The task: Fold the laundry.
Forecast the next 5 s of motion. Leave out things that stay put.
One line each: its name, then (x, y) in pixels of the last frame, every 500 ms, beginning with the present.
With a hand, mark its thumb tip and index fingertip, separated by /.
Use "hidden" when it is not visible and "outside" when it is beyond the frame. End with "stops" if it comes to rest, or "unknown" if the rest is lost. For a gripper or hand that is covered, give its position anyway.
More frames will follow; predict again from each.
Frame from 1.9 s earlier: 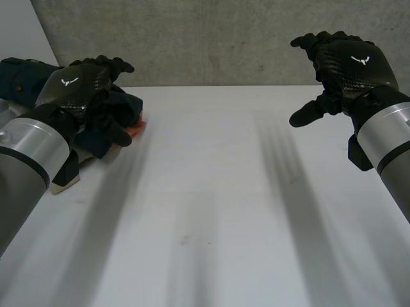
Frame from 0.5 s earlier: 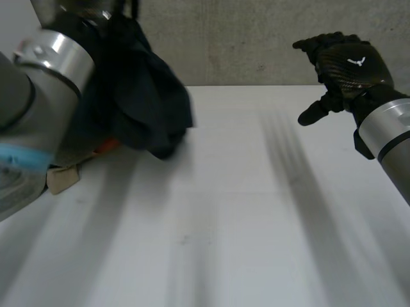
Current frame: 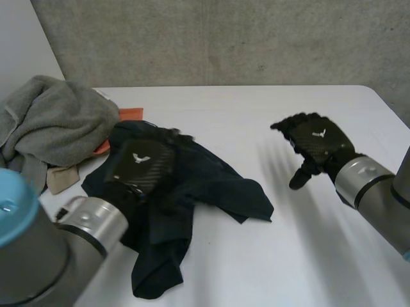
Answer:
dark navy shorts: (168, 197) (168, 197) (161, 193) (167, 192) (194, 197) (215, 198) (219, 180) (222, 163) (226, 183) (232, 210) (243, 176)
left robot hand: (172, 210)/(192, 139) (87, 211)/(102, 166) (87, 161)/(96, 134) (95, 140)/(103, 120) (115, 162)/(132, 134) (133, 181)/(156, 148) (144, 189)/(162, 161) (154, 198)/(168, 174) (154, 231)/(167, 211) (160, 217)/(174, 200) (192, 139)/(211, 102)
right robot hand: (292, 186)/(272, 127) (281, 224)/(251, 166) (282, 226)/(253, 167) (285, 226)/(256, 171) (291, 224)/(261, 179) (295, 219)/(266, 183) (290, 202)/(267, 173) (285, 185)/(268, 163) (288, 208)/(275, 191) (300, 219)/(287, 203) (306, 148)/(301, 118)

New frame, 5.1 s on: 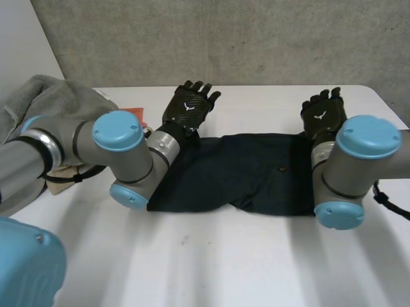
dark navy shorts: (245, 175) (245, 175) (261, 185) (251, 185) (240, 185) (235, 189) (231, 192) (229, 192) (227, 193) (228, 192) (279, 157)
left robot hand: (196, 141)/(219, 93) (174, 152)/(198, 95) (163, 148)/(182, 85) (192, 176)/(212, 118) (222, 205)/(242, 150) (215, 200)/(229, 171) (187, 221)/(211, 169) (190, 212)/(210, 161) (195, 198)/(218, 142) (205, 192)/(249, 119) (210, 200)/(258, 122)
right robot hand: (306, 141)/(304, 104) (322, 208)/(314, 174) (301, 169)/(285, 146) (295, 171)/(281, 131) (288, 173)/(276, 116) (274, 173)/(259, 116) (258, 200)/(250, 152) (260, 196)/(249, 149) (269, 193)/(258, 143) (279, 197)/(274, 149) (307, 170)/(306, 142)

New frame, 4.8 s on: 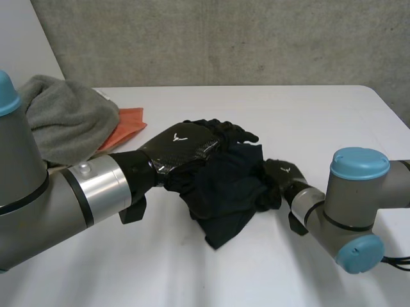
dark navy shorts: (229, 190) (354, 109) (365, 118) (376, 127) stops
gray towel: (51, 133) (51, 133) (51, 133) (51, 133) (108, 153) (178, 179) (234, 200) (233, 202) (232, 205) (233, 214) (232, 215)
left robot hand: (206, 214)/(257, 139) (216, 180)/(259, 95) (144, 149)/(169, 76) (71, 119)/(78, 57) (87, 131)/(95, 66) (124, 152)/(139, 82) (154, 171)/(171, 98) (153, 179)/(161, 112) (151, 186)/(150, 127) (145, 199)/(146, 138) (145, 213)/(150, 149)
right robot hand: (261, 205)/(258, 173) (375, 118)/(378, 96) (335, 149)/(323, 110) (294, 180)/(268, 123) (286, 183)/(256, 123) (285, 179)/(256, 120) (280, 176)/(252, 121) (261, 177)/(235, 136) (242, 178)/(219, 151) (238, 190)/(214, 168) (240, 193)/(215, 171)

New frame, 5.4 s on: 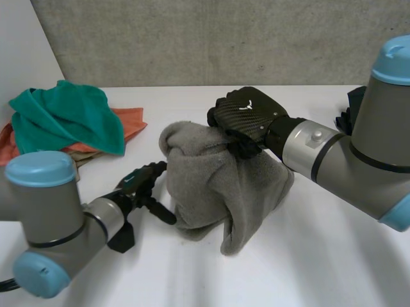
gray towel: (223, 181) (228, 163) (222, 59) (225, 180) (225, 173) (225, 166) (225, 159) (224, 151) (223, 144) (223, 148) (224, 153)
left robot hand: (174, 221)/(166, 165) (182, 161)/(178, 133) (159, 59)/(155, 40) (168, 201)/(181, 183) (154, 189)/(166, 170) (141, 177)/(151, 157) (143, 175)/(152, 156) (144, 173)/(153, 156) (146, 171)/(154, 155) (137, 178)/(141, 164) (127, 185)/(128, 172)
right robot hand: (231, 148)/(211, 123) (248, 137)/(230, 116) (296, 54)/(280, 33) (283, 194)/(251, 148) (291, 153)/(268, 121) (299, 112)/(284, 95) (310, 120)/(298, 104) (321, 127)/(311, 113) (332, 135)/(324, 122) (334, 147)/(328, 134) (336, 158)/(331, 146)

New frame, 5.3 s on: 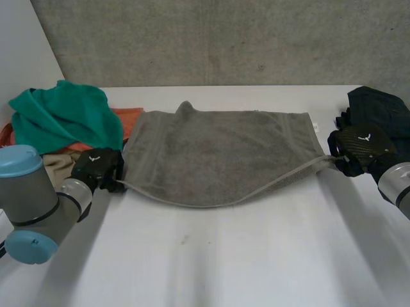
gray towel: (224, 155) (236, 174) (241, 177) (242, 173) (242, 173) (243, 176) (245, 174) (246, 172) (244, 172) (239, 174) (235, 177)
left robot hand: (122, 189)/(120, 177) (104, 225)/(119, 200) (105, 231)/(124, 198) (111, 218)/(122, 191) (109, 214)/(118, 198) (100, 241)/(124, 211) (106, 232)/(126, 207) (117, 214)/(127, 198) (124, 196)/(132, 177) (128, 180)/(140, 149) (132, 164)/(148, 121)
right robot hand: (337, 165)/(333, 153) (358, 203)/(348, 193) (364, 198)/(355, 188) (361, 183)/(354, 173) (361, 185)/(354, 175) (374, 201)/(364, 190) (372, 194)/(364, 183) (367, 180)/(360, 170) (358, 169)/(351, 151) (345, 159)/(337, 128) (333, 150)/(323, 106)

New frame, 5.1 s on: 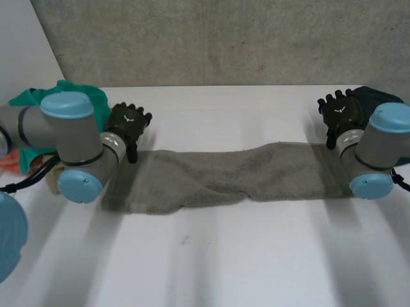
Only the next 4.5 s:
gray towel: (234, 177) (234, 177) (263, 180) (242, 181) (235, 190) (216, 193) stops
left robot hand: (133, 161)/(150, 116) (131, 180)/(152, 126) (127, 182)/(146, 123) (138, 191)/(160, 130) (157, 194)/(180, 132) (157, 189)/(178, 125) (200, 187)/(223, 126) (174, 202)/(199, 147) (213, 206)/(265, 132) (204, 200)/(252, 130)
right robot hand: (331, 148)/(320, 101) (347, 196)/(334, 163) (331, 179)/(321, 161) (244, 198)/(227, 180) (285, 213)/(264, 187) (213, 214)/(175, 164) (245, 187)/(233, 129) (258, 196)/(238, 142) (233, 245)/(211, 180) (225, 228)/(204, 177)

